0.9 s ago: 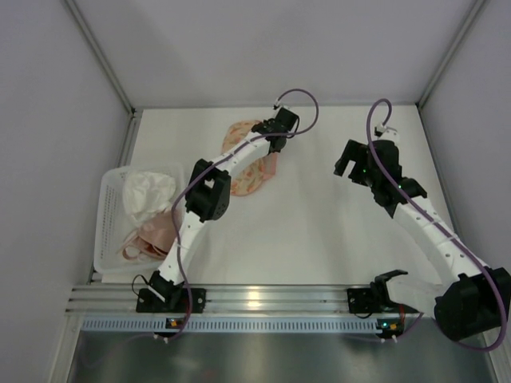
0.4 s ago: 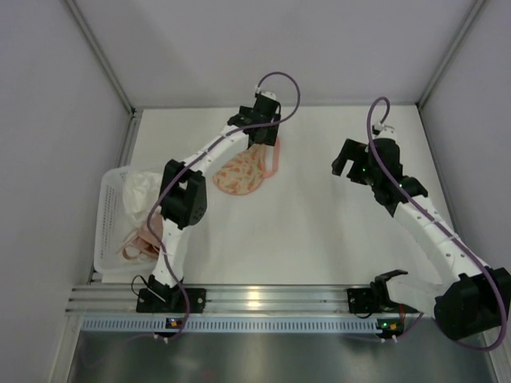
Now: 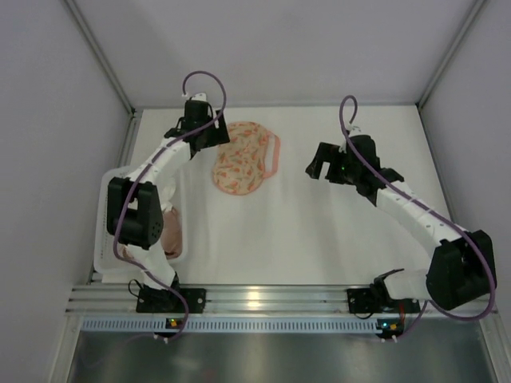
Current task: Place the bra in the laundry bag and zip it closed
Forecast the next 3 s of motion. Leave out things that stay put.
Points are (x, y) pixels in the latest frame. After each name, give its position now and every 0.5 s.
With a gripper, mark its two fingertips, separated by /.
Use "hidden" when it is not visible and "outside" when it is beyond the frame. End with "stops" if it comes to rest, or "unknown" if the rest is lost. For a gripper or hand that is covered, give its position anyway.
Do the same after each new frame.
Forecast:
peach floral laundry bag: (245, 157) (245, 157) (252, 157) (262, 162) stops
robot's left gripper: (205, 141)/(228, 136) (219, 156)/(236, 152) (229, 158)/(245, 153) (232, 155)/(253, 151) (187, 138)/(216, 133) (167, 191)/(195, 184) (166, 195)/(193, 187)
robot's right gripper: (307, 169)/(331, 173) (314, 130)/(338, 137) (330, 124)/(353, 134) (332, 134)/(356, 139) (340, 145)/(364, 147) (352, 184)/(377, 189) (350, 180)/(374, 186)

